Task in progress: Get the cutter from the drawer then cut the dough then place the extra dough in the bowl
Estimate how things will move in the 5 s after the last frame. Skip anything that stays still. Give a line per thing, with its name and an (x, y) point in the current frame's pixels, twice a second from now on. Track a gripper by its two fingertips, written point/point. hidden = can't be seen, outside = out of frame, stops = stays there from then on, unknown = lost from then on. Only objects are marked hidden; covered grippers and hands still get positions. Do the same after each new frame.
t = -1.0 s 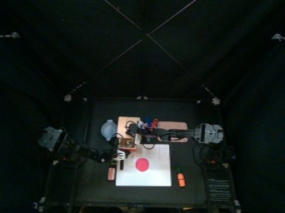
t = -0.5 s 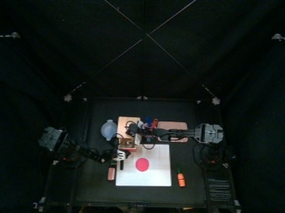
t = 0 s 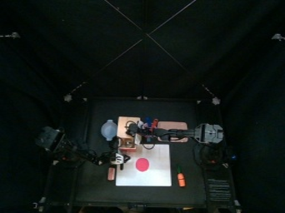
left gripper: (130, 157)/(130, 159) (124, 154)/(125, 155) (120, 150)/(121, 152) (119, 149)/(119, 151) (117, 149)/(117, 150) (113, 148)/(113, 150) stops
right gripper: (132, 134)/(133, 132) (132, 134)/(132, 132) (129, 142)/(129, 136) (127, 145)/(127, 138) (126, 146)/(127, 138) (126, 145)/(126, 139) (127, 145)/(127, 140) (127, 146)/(127, 140) stops

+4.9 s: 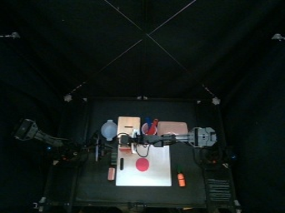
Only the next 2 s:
metal cookie cutter: (129, 144) (128, 143) (127, 140) (144, 144) (157, 147)
right gripper: (128, 145)/(128, 142) (127, 144)/(127, 141) (126, 141)/(126, 139) (143, 145)/(143, 143) (157, 149)/(157, 146)

